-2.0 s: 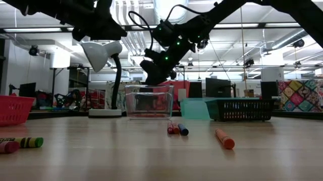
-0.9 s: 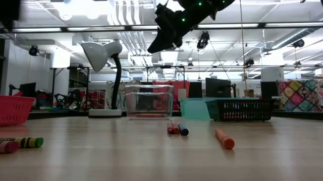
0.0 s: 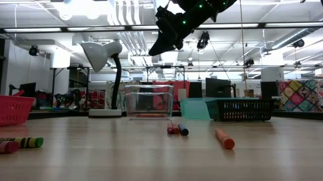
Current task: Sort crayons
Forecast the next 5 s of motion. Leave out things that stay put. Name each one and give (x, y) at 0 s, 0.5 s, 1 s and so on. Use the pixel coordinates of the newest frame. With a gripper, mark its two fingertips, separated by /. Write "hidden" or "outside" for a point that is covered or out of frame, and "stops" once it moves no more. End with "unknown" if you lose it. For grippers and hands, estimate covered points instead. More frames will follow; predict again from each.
robot's right gripper: (151, 53)/(152, 54) (151, 54)/(152, 54) (150, 52)/(151, 53) (150, 52)/(151, 53) (152, 52)/(154, 53) (151, 46)/(151, 49) (144, 9)/(141, 13) (147, 17)/(145, 21) (139, 12)/(139, 17) (119, 5)/(120, 11) outside/(117, 1)

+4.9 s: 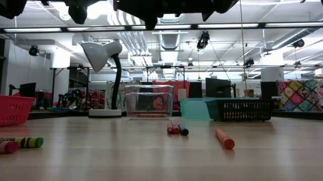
robot's left gripper: outside outside outside outside outside outside outside (111, 27)/(110, 21) (97, 67)/(89, 64) (52, 97)/(32, 94) (26, 121)/outside
robot's right gripper: outside/(118, 4) outside outside (151, 46)/(151, 46) (238, 88)/(238, 88) (245, 98)/(245, 98) (241, 101)/(238, 99) (234, 88)/(233, 87) (232, 65)/(231, 66) (231, 54)/(228, 57) (235, 55)/(232, 58)

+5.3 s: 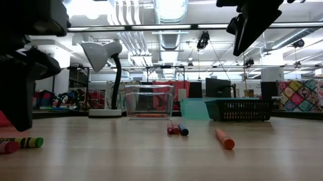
yellow-green crayon: (14, 142) (23, 137) (28, 134) (27, 117) (20, 91) (7, 90) hidden hidden hidden hidden hidden
robot's left gripper: (22, 129)/outside (26, 130)/(0, 138) (25, 134)/(10, 140) (24, 132)/(23, 133) (26, 75)/(26, 75) outside outside (14, 73)/(15, 73) (69, 34)/(69, 33) stops
robot's right gripper: (241, 51)/(237, 54) (242, 50)/(238, 53) (239, 50)/(235, 53) (239, 50)/(235, 53) (235, 48)/(231, 51) (234, 50)/(231, 52) (235, 52)/(231, 54) (222, 42)/(222, 48) (215, 36)/(214, 42) (219, 73)/(209, 75) (228, 105)/(211, 104)

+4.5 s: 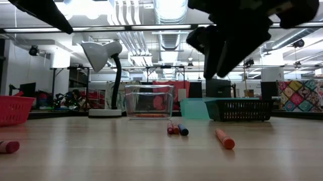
orange crayon: (224, 138) (224, 138) (225, 139) (214, 135) (175, 72) (148, 61) (144, 83) (146, 103) (146, 116) stops
robot's left gripper: (71, 32)/(71, 32) (71, 32)/(71, 32) (71, 32)/(71, 32) (72, 32)/(72, 31) (71, 32)/(71, 32) (72, 28)/(72, 27) (74, 20)/(74, 20) (76, 17)/(76, 17) (75, 18)/(75, 17) (64, 24)/(64, 23) (60, 25)/(57, 19)
robot's right gripper: (219, 73)/(209, 75) (228, 105)/(211, 104) (233, 139)/(216, 135) (228, 138)/(227, 138) (192, 74)/(192, 74) (153, 60)/(153, 60) (146, 81)/(146, 81) (151, 95)/(151, 95) (152, 94)/(152, 93) (146, 56)/(146, 57) (169, 18)/(166, 21)

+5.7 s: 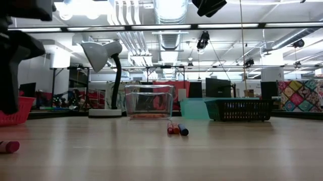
magenta crayon: (6, 147) (6, 147) (7, 146) (22, 115) (73, 7) hidden hidden hidden hidden hidden hidden
robot's left gripper: (8, 112)/outside outside outside outside outside outside outside outside outside outside outside
robot's right gripper: (208, 7)/(201, 13) (219, 12)/(212, 19) (231, 3)/(222, 12) (246, 19)/(234, 25) outside outside outside outside outside outside (194, 49)/(194, 49)

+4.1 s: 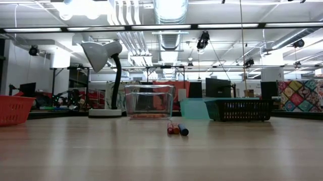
robot's left gripper: outside outside outside outside outside (154, 34)/(164, 24) (160, 75)/(169, 71) (160, 105)/(170, 102) (160, 108)/(171, 105) (156, 122)/(166, 121) (152, 113)/(163, 111)
robot's right gripper: outside outside (207, 64)/(207, 63) (226, 87)/(226, 86) (222, 86)/(224, 84) (214, 67)/(216, 67) (226, 42)/(224, 46) (236, 42)/(233, 47) (236, 48)/(233, 52) stops

